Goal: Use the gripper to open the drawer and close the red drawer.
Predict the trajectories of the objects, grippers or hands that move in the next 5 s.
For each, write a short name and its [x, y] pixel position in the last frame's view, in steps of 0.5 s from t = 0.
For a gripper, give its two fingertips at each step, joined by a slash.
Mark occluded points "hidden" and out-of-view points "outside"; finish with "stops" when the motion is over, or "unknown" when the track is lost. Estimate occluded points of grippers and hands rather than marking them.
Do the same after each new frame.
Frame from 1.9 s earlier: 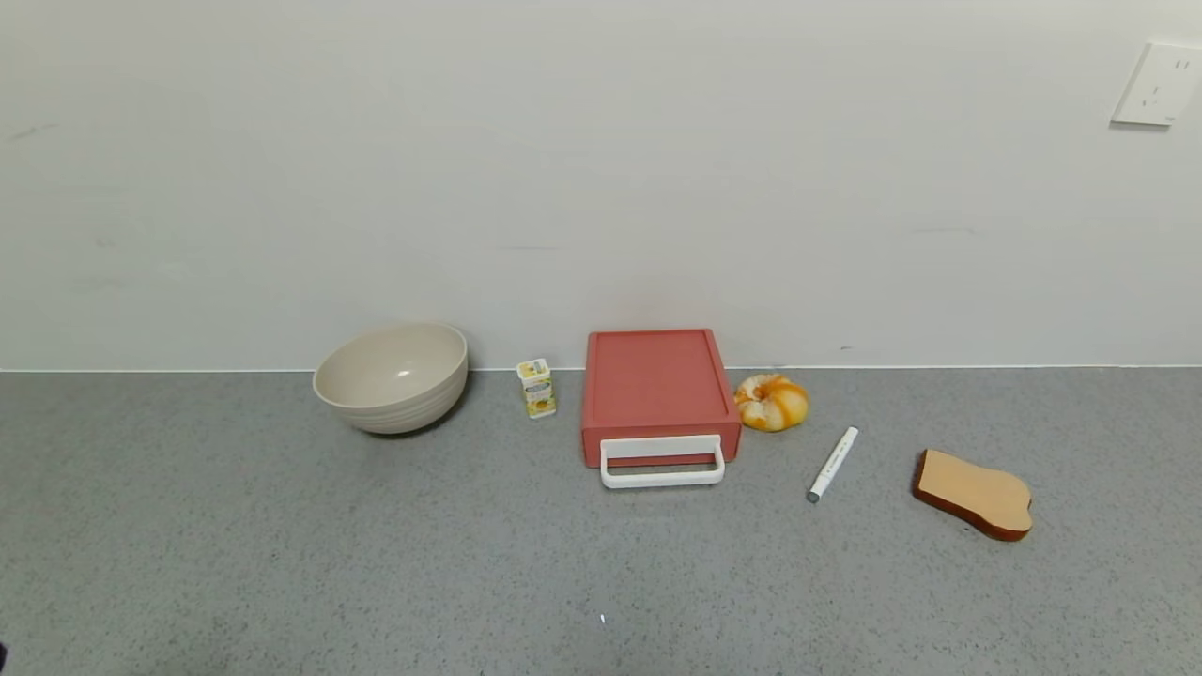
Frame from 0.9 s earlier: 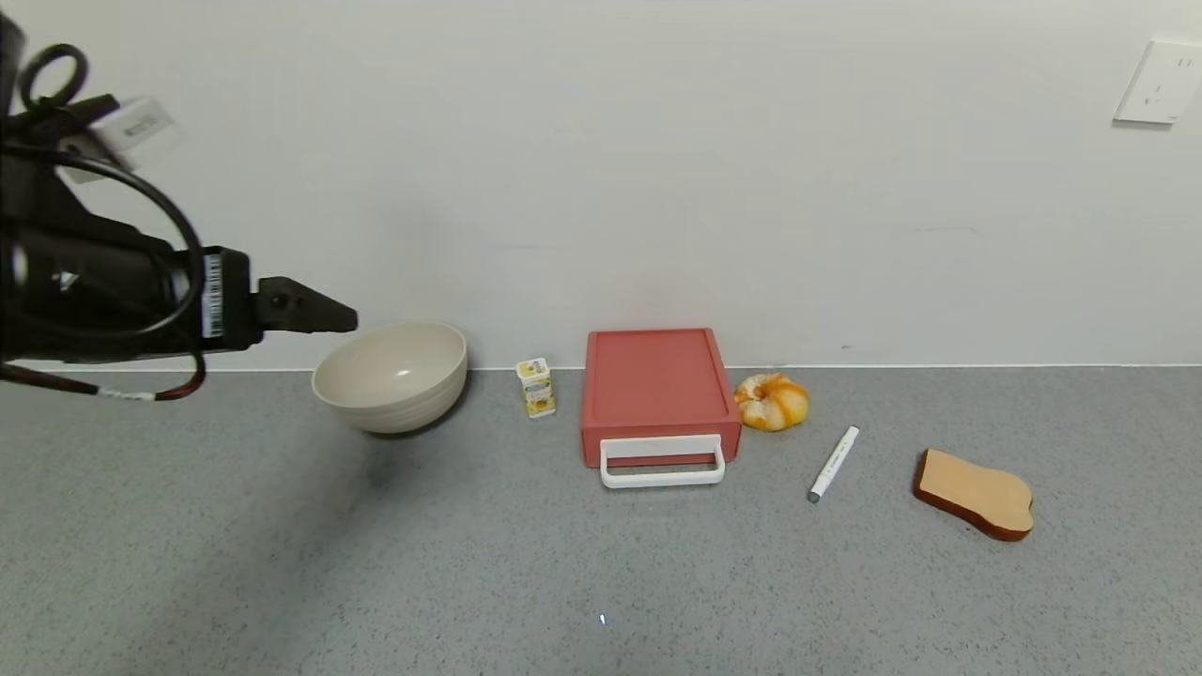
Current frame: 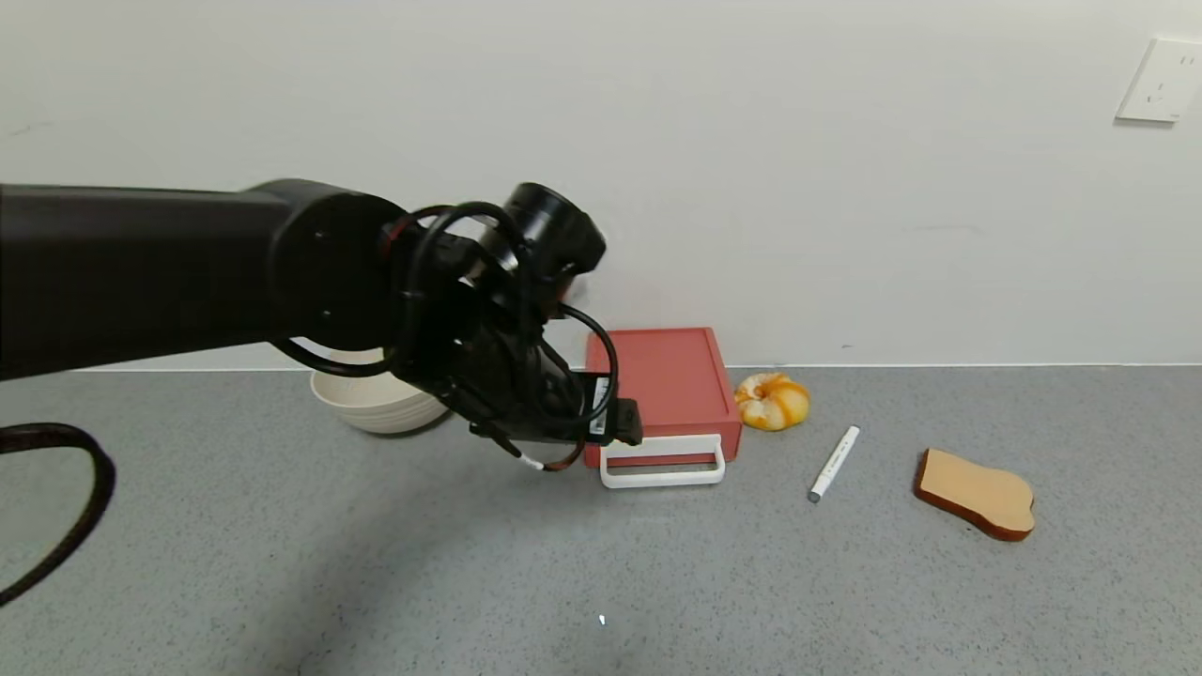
red drawer with white handle: [659, 409] [659, 409] [659, 409] [659, 409] [659, 409] [659, 410] [659, 417] [661, 429] [662, 447] [664, 466] [666, 484]
robot's left gripper: [530, 429]/[628, 435] [595, 466]/[688, 481] [638, 450]/[723, 458] [645, 465]/[727, 473] [649, 460]/[728, 465] [653, 467]/[731, 471] [648, 484]/[727, 486] [641, 507]/[723, 504] [639, 534]/[726, 530] [637, 565]/[729, 562] [636, 592]/[732, 590]

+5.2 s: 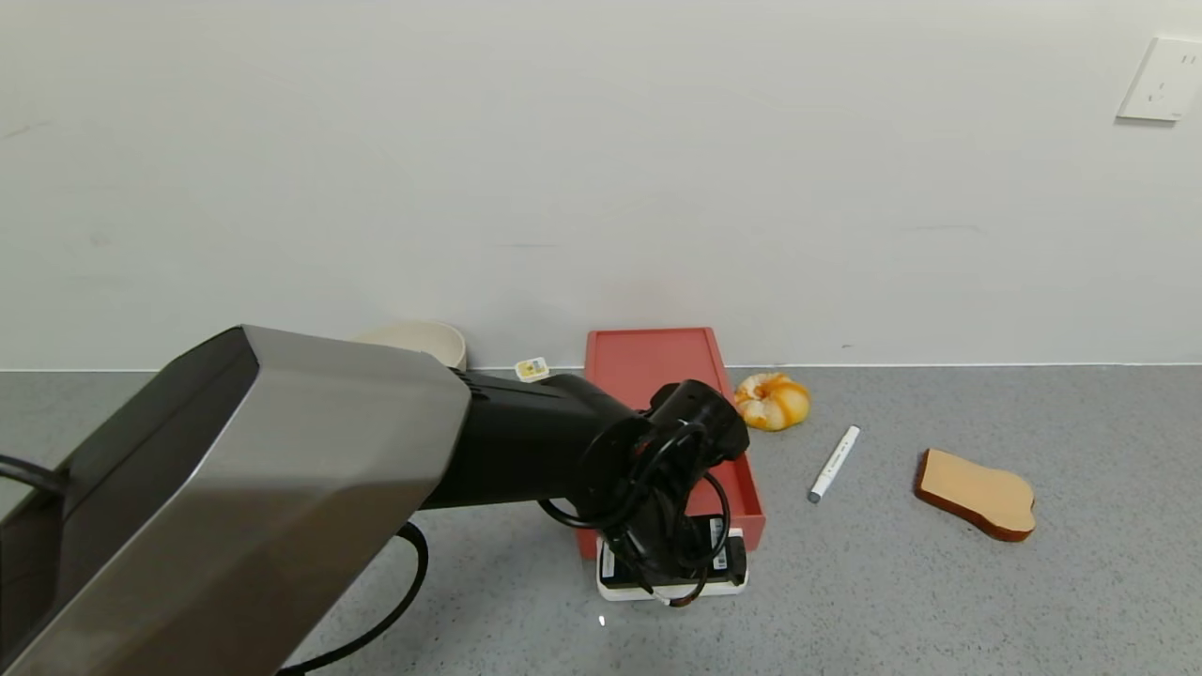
red drawer with white handle: [667, 490] [668, 506] [669, 513] stops
robot's left gripper: [638, 601]/[735, 598] [638, 617]/[737, 611] [637, 628]/[738, 620] [636, 598]/[741, 589] [591, 529]/[710, 546] [524, 422]/[635, 445] [488, 382]/[577, 401] [487, 373]/[571, 394] [486, 376]/[570, 395] [462, 405]/[566, 406] [507, 445]/[626, 441]

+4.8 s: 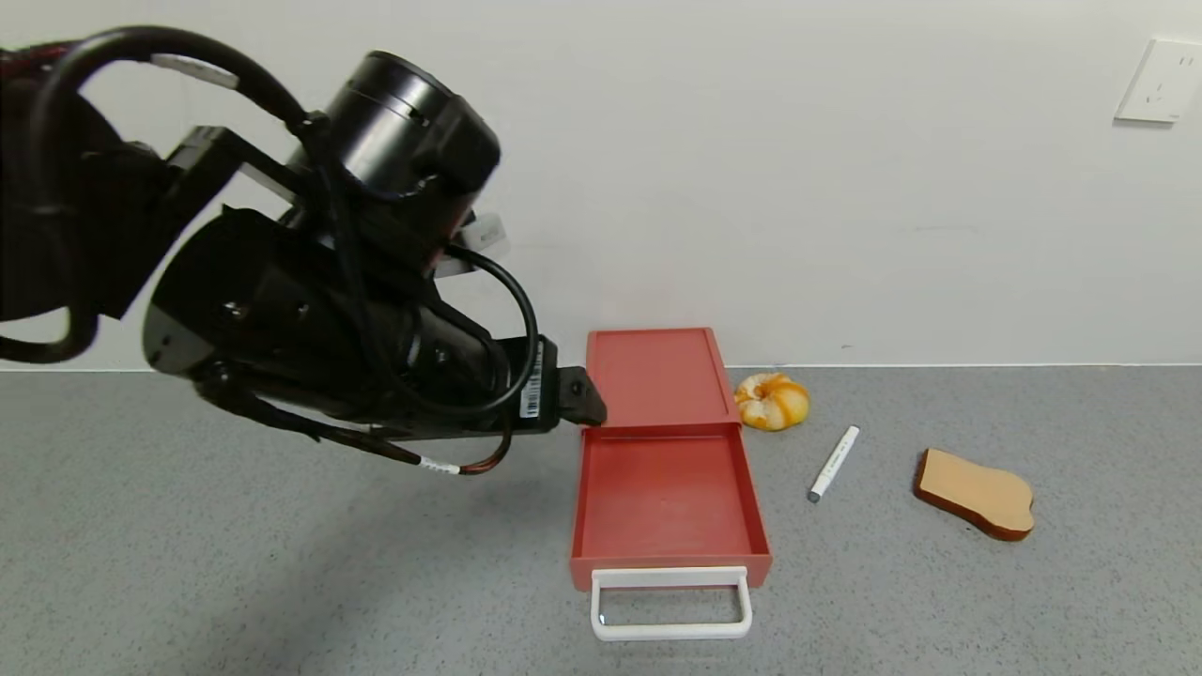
red drawer with white handle: [669, 520] [669, 520] [669, 520] [669, 520] [669, 520] [669, 520] [669, 520] [668, 510] [667, 498] [666, 481] [664, 459]
robot's left gripper: [476, 426]/[593, 419] [550, 487]/[668, 486] [595, 555]/[708, 558] [609, 593]/[718, 599] [618, 601]/[724, 599] [613, 589]/[713, 584] [614, 589]/[713, 586] [617, 581]/[716, 581] [618, 561]/[715, 563] [622, 531]/[714, 535] [619, 508]/[707, 514]

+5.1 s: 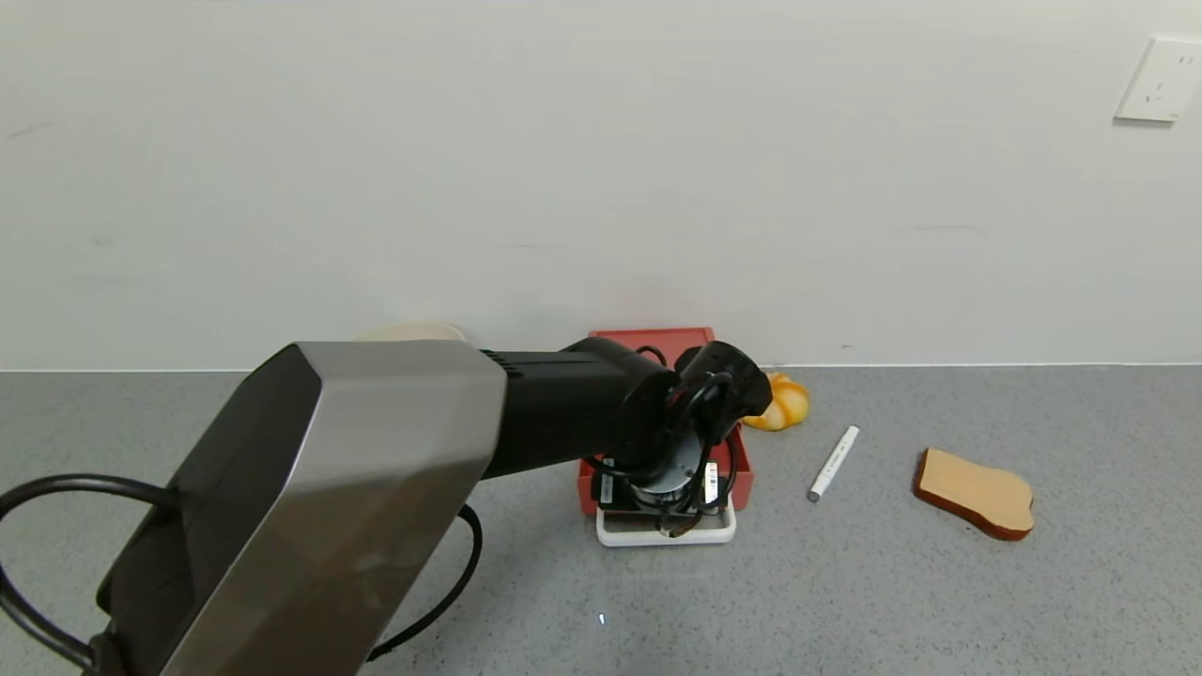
red drawer with white handle: [663, 453] [661, 440] [661, 428] [659, 414] stops
robot's left gripper: [616, 500]/[703, 506] [612, 479]/[696, 486] [617, 467]/[698, 476] [616, 449]/[695, 459] [614, 439]/[691, 449] [604, 445]/[683, 459] [566, 406]/[656, 424] [487, 337]/[580, 354] [369, 335]/[462, 362] [240, 376]/[342, 426] [40, 412]/[166, 467]

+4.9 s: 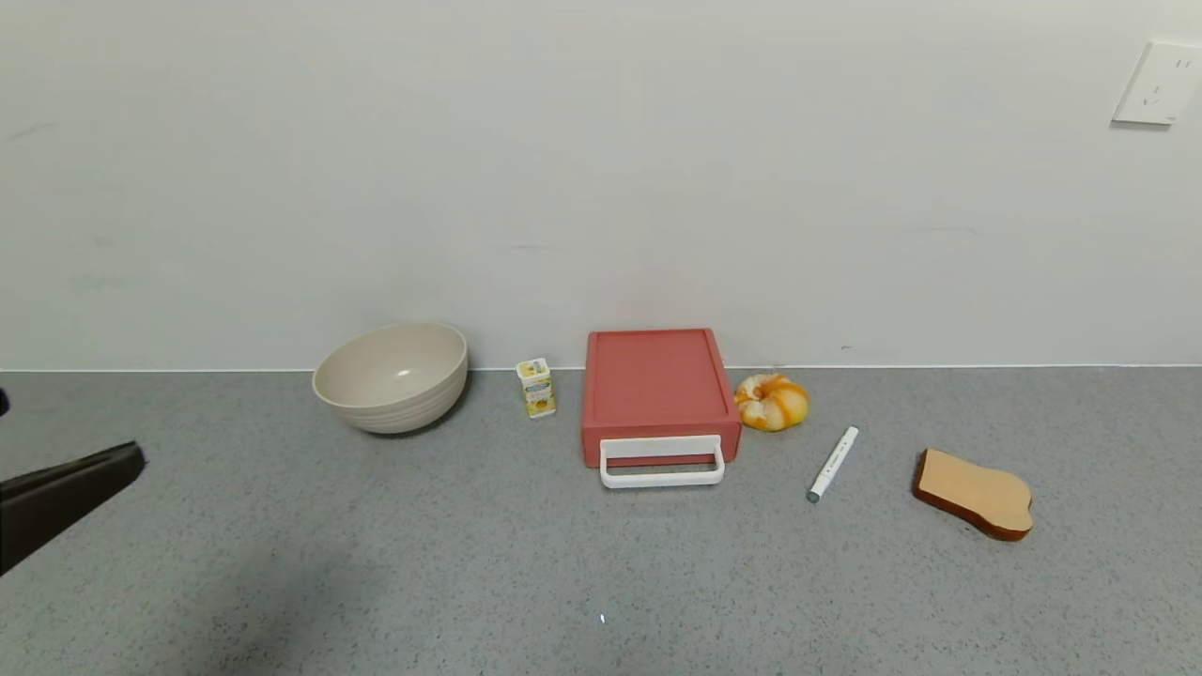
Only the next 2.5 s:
robot's left gripper: [73, 403]/[193, 458] outside outside outside outside outside

